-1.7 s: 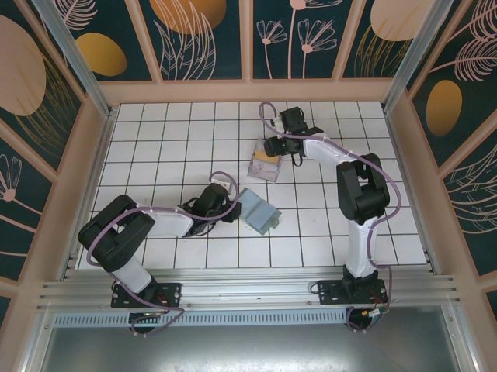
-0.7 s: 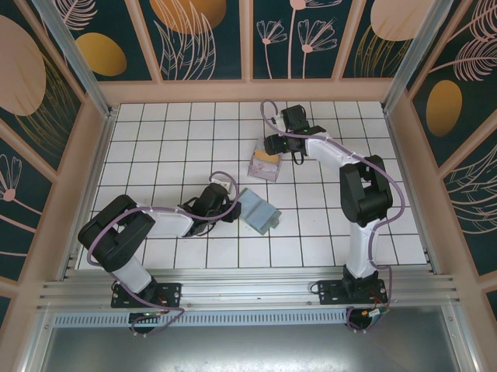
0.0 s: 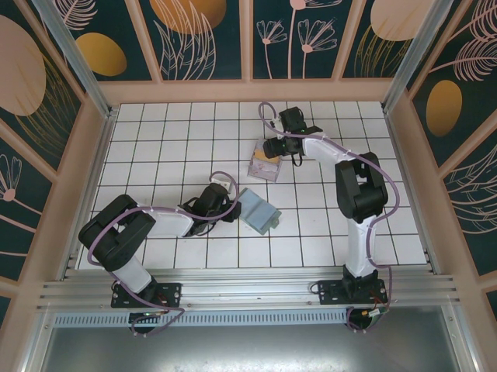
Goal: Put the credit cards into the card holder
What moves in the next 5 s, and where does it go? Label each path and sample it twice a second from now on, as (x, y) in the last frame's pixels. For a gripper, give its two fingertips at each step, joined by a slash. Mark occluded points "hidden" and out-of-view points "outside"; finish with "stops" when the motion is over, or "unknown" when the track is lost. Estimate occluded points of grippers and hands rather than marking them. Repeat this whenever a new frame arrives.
white patterned credit card: (268, 146) (268, 146) (268, 146) (269, 144) (269, 143) (269, 143) (271, 142) (272, 139) (276, 138) (275, 140) (265, 185)
robot's right gripper: (269, 150)/(285, 146) (270, 149)/(285, 145) (272, 147)/(283, 144) (274, 146)/(282, 144) (276, 145)/(280, 144) (276, 145)/(277, 144) (277, 145)/(279, 144) (280, 142)/(280, 142) (280, 142)/(280, 142) (282, 137)/(282, 137) (275, 184)/(275, 184)

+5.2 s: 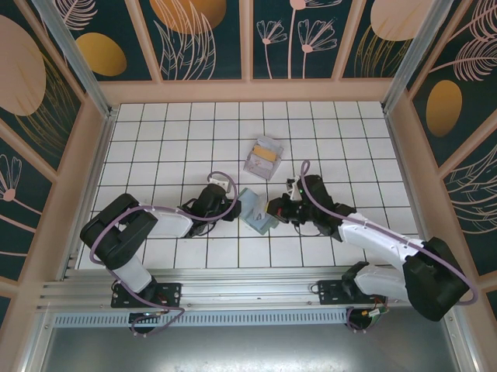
white patterned credit card: (260, 208) (259, 212) (258, 213) (258, 212) (256, 211) (254, 209) (252, 207) (254, 195) (257, 181) (255, 176) (249, 177)
robot's left gripper: (228, 203)/(238, 204) (228, 203)/(238, 204) (229, 203)/(239, 204) (229, 203)/(239, 204) (229, 203)/(239, 204) (229, 203)/(239, 204) (229, 203)/(239, 204) (226, 201)/(241, 203) (225, 187)/(233, 184) (238, 185)/(241, 182) (242, 180)/(242, 179)
robot's right gripper: (266, 209)/(266, 209) (262, 213)/(262, 213) (261, 214)/(262, 214) (262, 214)/(262, 214) (260, 216)/(260, 216) (259, 212)/(259, 212) (257, 209)/(257, 209) (264, 196)/(264, 196) (269, 182)/(269, 182) (261, 179)/(261, 179) (252, 183)/(252, 183)

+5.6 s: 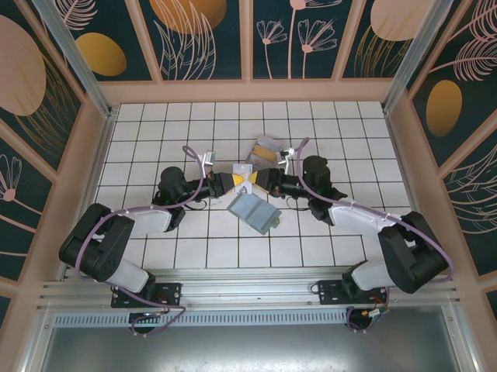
white patterned credit card: (242, 178) (242, 182) (241, 224) (250, 223) (258, 222) (264, 212) (259, 206) (258, 208) (255, 208) (251, 207) (246, 205)
robot's left gripper: (242, 179)/(242, 179) (239, 180)/(241, 178) (220, 187)/(228, 184) (220, 188)/(228, 185) (222, 188)/(229, 185) (223, 192)/(229, 189) (224, 206)/(230, 204) (229, 208)/(235, 207) stops
robot's right gripper: (250, 178)/(253, 181) (248, 180)/(248, 180) (245, 222)/(245, 222) (257, 217)/(257, 217) (263, 216)/(263, 216) (266, 203)/(266, 203) (260, 202)/(260, 202) (263, 207)/(263, 207) (259, 208)/(259, 208) (257, 203)/(257, 203) (250, 202)/(250, 202)

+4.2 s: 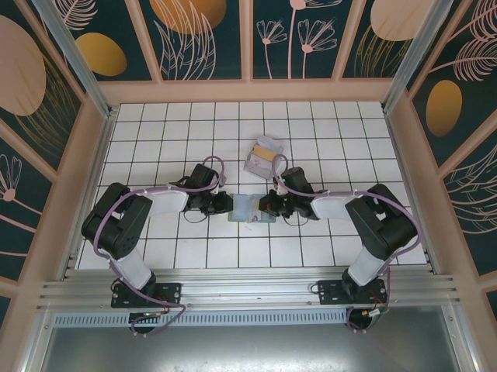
green card holder with clear sleeves: (252, 208) (252, 207) (252, 205) (252, 206) (251, 207) (251, 207) (249, 207) (243, 210) (238, 215) stops
white patterned credit card: (254, 208) (249, 206) (243, 205) (241, 206) (242, 207) (243, 208) (242, 210) (241, 217) (247, 217) stops
robot's left gripper: (229, 209)/(232, 208) (229, 209)/(232, 208) (229, 209)/(232, 208) (228, 208)/(233, 207) (219, 199)/(227, 198) (225, 174)/(233, 173) (231, 197)/(237, 196) (222, 221)/(227, 220) (225, 219)/(230, 217) (222, 195)/(231, 193) (229, 160)/(239, 158)
robot's right gripper: (259, 207)/(259, 207) (257, 203)/(257, 203) (245, 203)/(246, 203) (244, 202)/(245, 202) (254, 197)/(260, 198) (274, 212)/(281, 213) (273, 216)/(280, 218) (253, 193)/(260, 195) (217, 191)/(223, 191) (226, 169)/(233, 169) (267, 138)/(281, 137)

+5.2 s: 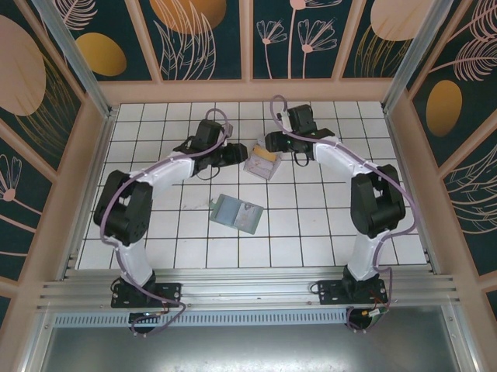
robot's left gripper: (235, 156)/(245, 154) (243, 153)/(252, 151) (245, 158)/(254, 156) stops

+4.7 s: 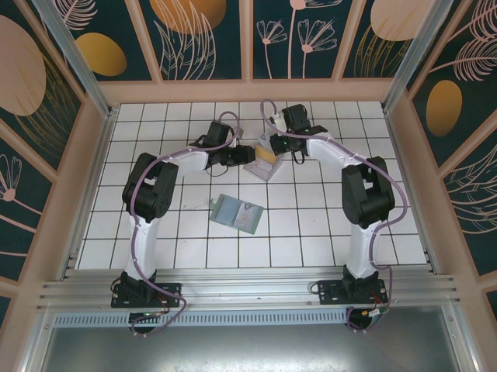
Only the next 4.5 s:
white patterned credit card: (269, 143) (271, 142) (272, 141) (273, 139) (272, 140) (271, 140) (269, 142) (268, 142) (268, 145) (265, 161)
robot's left gripper: (246, 159)/(254, 157) (246, 159)/(254, 157) (246, 159)/(254, 157) (246, 159)/(254, 157) (247, 151)/(256, 148) (255, 150)/(261, 147) (261, 142)/(265, 138) (263, 139)/(263, 139) (264, 141)/(264, 141) (255, 148)/(258, 146)
robot's right gripper: (274, 143)/(276, 143) (276, 141)/(278, 141) (277, 139)/(277, 139) (278, 139)/(278, 139) (280, 139)/(280, 139) (278, 143)/(278, 143) (274, 144)/(274, 144) (273, 143)/(276, 144) (271, 143)/(273, 145) (273, 158)/(273, 158)

